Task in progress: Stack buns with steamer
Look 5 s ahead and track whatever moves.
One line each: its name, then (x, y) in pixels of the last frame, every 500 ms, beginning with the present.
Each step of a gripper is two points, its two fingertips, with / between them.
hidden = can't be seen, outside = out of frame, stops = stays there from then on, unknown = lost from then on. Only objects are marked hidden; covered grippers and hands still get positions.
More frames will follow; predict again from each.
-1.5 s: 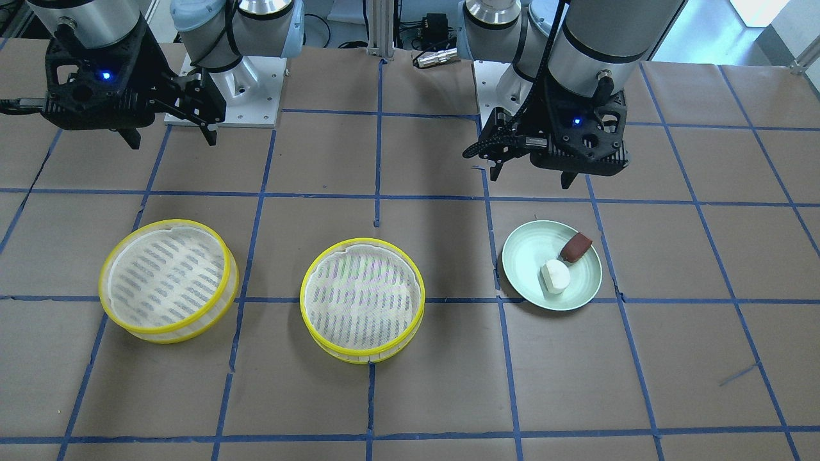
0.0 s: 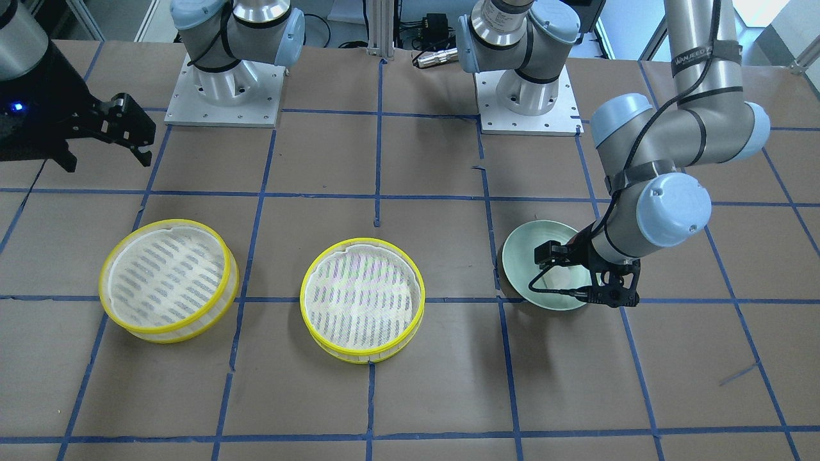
yellow-rimmed steamer tray: (169, 280) (169, 280) (169, 280) (169, 280) (169, 280) (172, 279) (203, 291) (234, 304) (270, 306) (311, 297) (351, 288)
white bun: (555, 275) hidden hidden hidden hidden (396, 278) (395, 285) (394, 291) hidden hidden hidden
robot's left gripper: (589, 267)/(543, 263) (581, 272)/(541, 270) (558, 277)/(550, 277) (501, 276)/(497, 276) (402, 275)/(397, 275) (408, 273)/(373, 278) (420, 273)/(372, 279) (529, 286)/(480, 277) (606, 269)/(563, 248) (601, 263)/(563, 240) (588, 262)/(558, 244)
robot's right gripper: (147, 163)/(77, 168) (123, 224)/(59, 228) (109, 260)/(52, 262) (124, 274)/(73, 275) (134, 274)/(86, 275) (116, 277)/(107, 277) (77, 279)/(72, 280) (121, 289)/(116, 288) (251, 281)/(246, 280) (306, 269)/(301, 268) (302, 268)/(298, 267)

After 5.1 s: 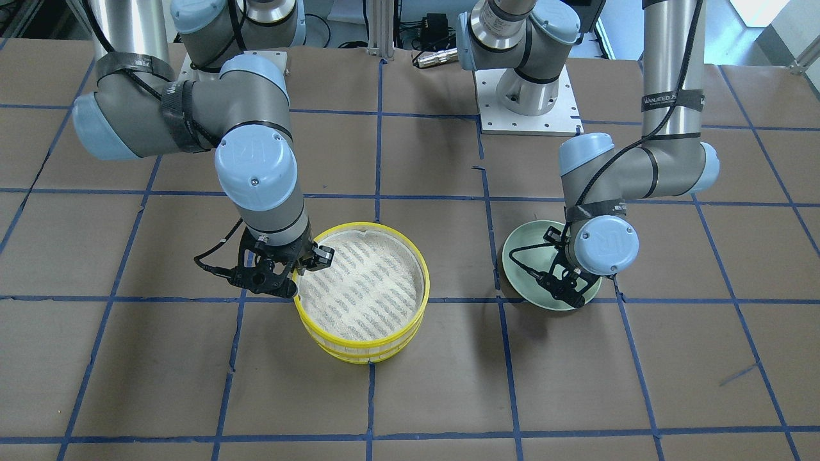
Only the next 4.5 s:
brown bun: hidden hidden (497, 261) (421, 257) (347, 283) (319, 301) stops
robot's left gripper: (584, 261)/(562, 248) (565, 270)/(559, 268) (485, 269)/(479, 268) (407, 260)/(392, 259) (422, 252)/(375, 244) (489, 212)/(431, 207) (559, 171)/(496, 170) (577, 173)/(514, 174) (575, 179)/(512, 179) (575, 180)/(512, 181)
robot's right gripper: (300, 268)/(296, 267) (302, 268)/(297, 267) (302, 267)/(295, 266) (284, 267)/(251, 260) (213, 209)/(158, 201) (200, 134)/(134, 127) (203, 138)/(136, 132) (213, 143)/(147, 140) stops

